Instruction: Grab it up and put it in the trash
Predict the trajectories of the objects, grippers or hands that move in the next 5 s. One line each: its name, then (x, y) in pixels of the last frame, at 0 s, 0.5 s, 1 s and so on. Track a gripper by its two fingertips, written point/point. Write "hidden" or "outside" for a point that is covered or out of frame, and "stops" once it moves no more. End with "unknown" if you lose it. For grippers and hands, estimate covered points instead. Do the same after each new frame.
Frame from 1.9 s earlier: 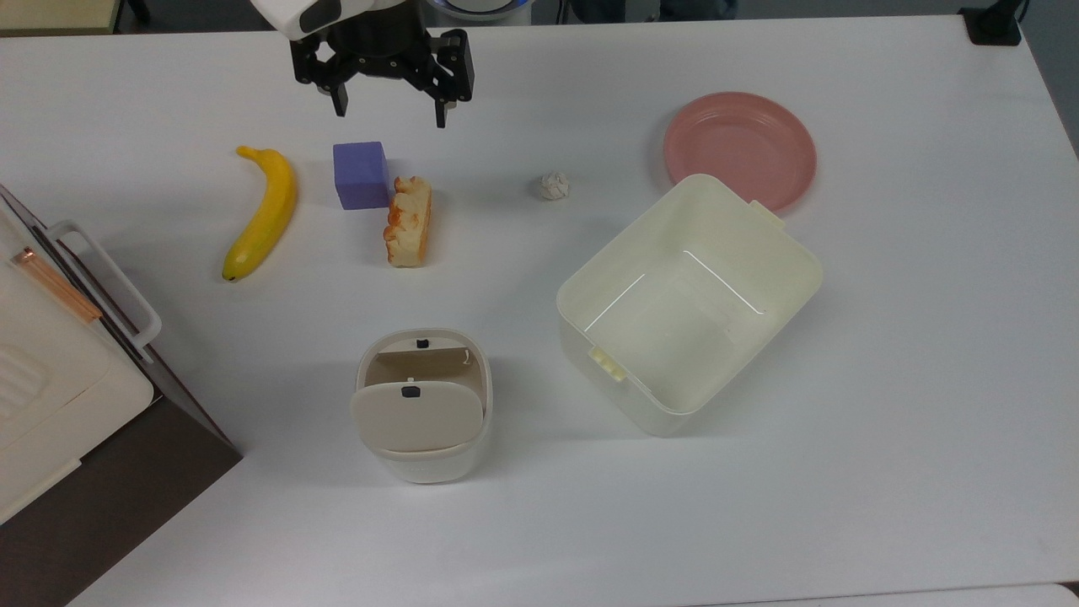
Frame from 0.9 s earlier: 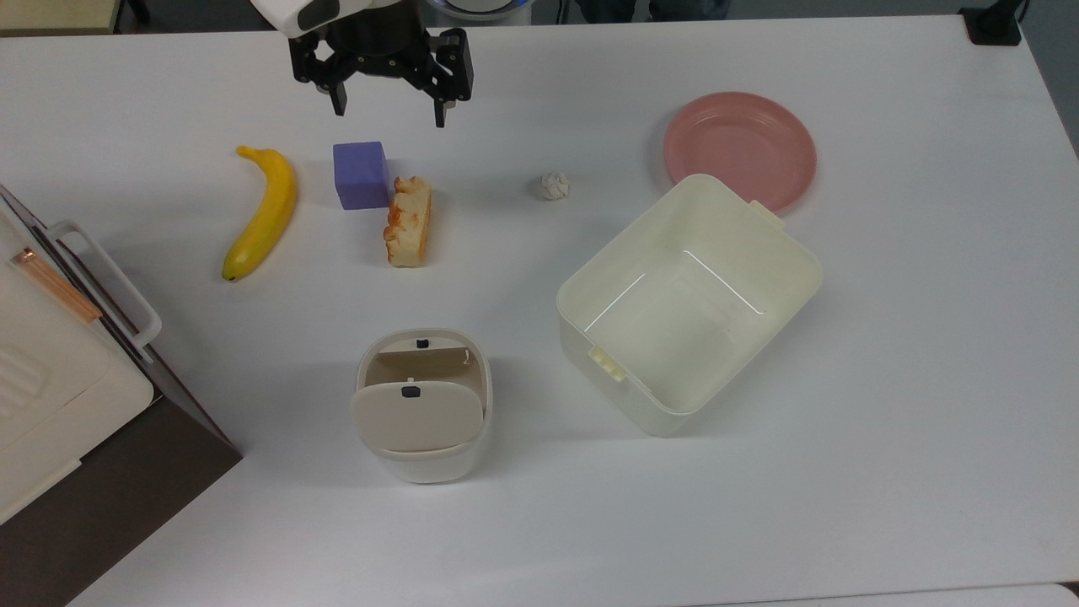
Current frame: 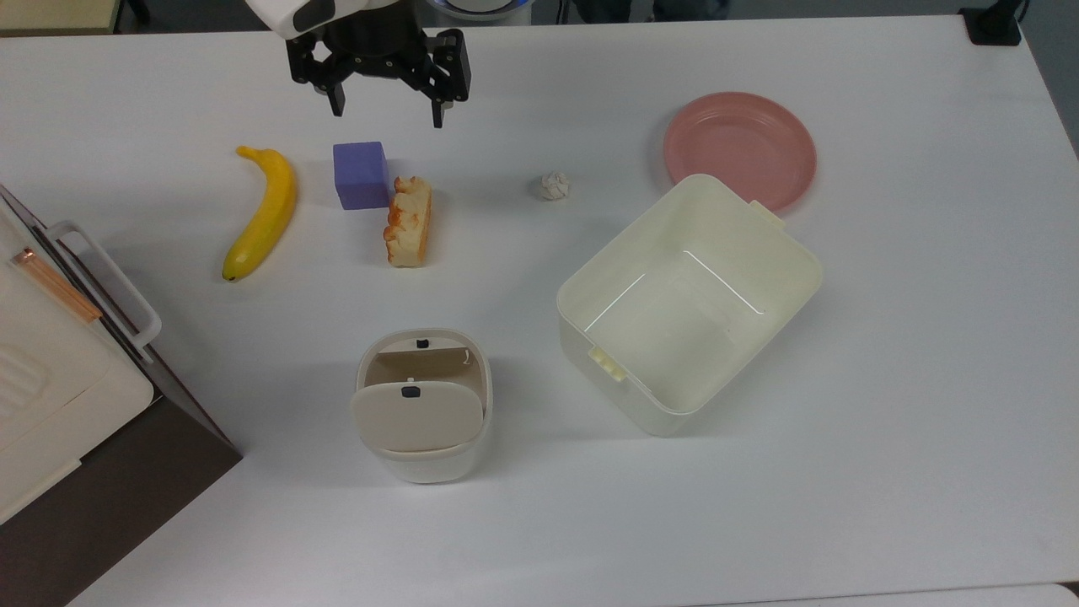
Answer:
crumpled white paper ball: (553, 185) (553, 185) (553, 185) (553, 185) (553, 185) (553, 185) hidden (553, 185) hidden hidden (479, 232)
gripper: (342, 110)/(433, 120) (349, 112)/(439, 121) (439, 129)/(519, 129) (498, 165)/(564, 160) (516, 182)/(573, 176) (526, 188)/(569, 183) (535, 193)/(568, 189) (529, 194)/(563, 190) (538, 191)/(569, 186) (544, 193)/(560, 190) (438, 246)/(461, 245)

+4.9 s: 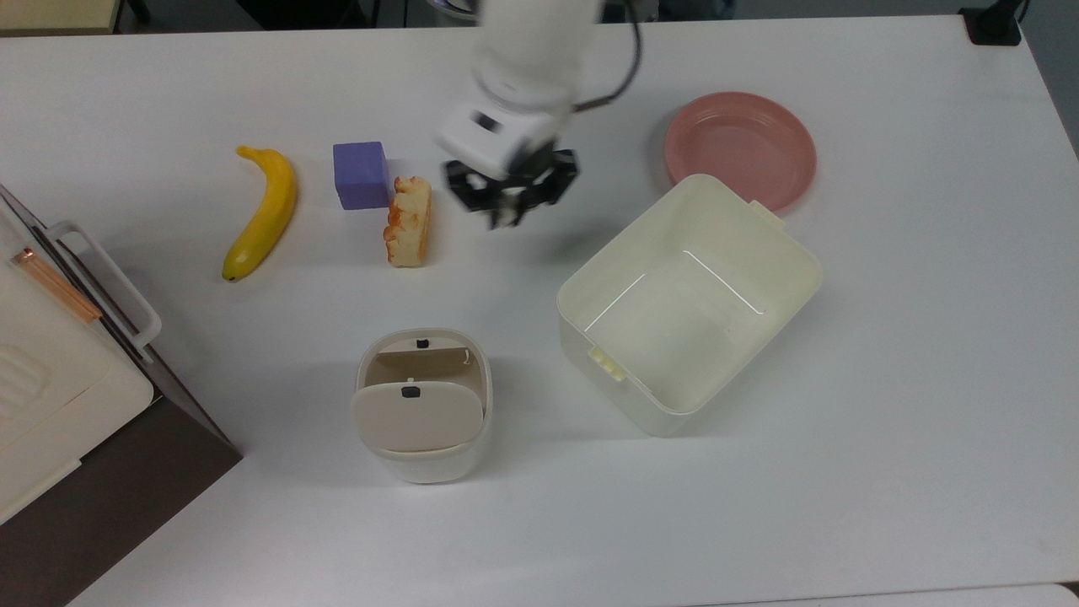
crumpled white paper ball: (506, 212) (414, 280) (296, 325) (170, 328) (165, 325) (165, 325) (165, 325) (165, 325) (165, 325) hidden (164, 336)
gripper: (490, 224)/(511, 222) (360, 295)/(390, 298) (350, 290)/(443, 311) (338, 278)/(429, 299) (254, 240)/(338, 267) (191, 247)/(248, 291) (142, 246)/(185, 289) (162, 271)/(201, 314) (132, 303)/(170, 346) (146, 324)/(178, 357) (147, 339)/(161, 352)

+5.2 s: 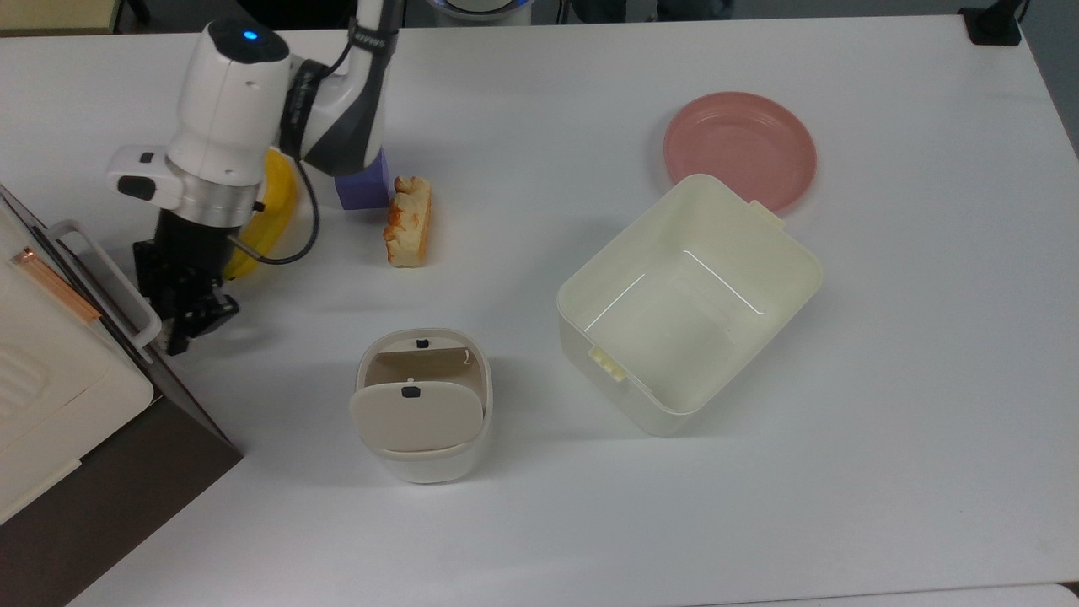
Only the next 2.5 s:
crumpled white paper ball: (164, 336) (278, 334) (349, 343) (378, 351) hidden hidden
gripper: (159, 341)/(173, 354) (270, 338)/(288, 349) (341, 354)/(362, 363) (363, 351)/(424, 376) (381, 310)/(458, 345) (427, 149)/(512, 169)

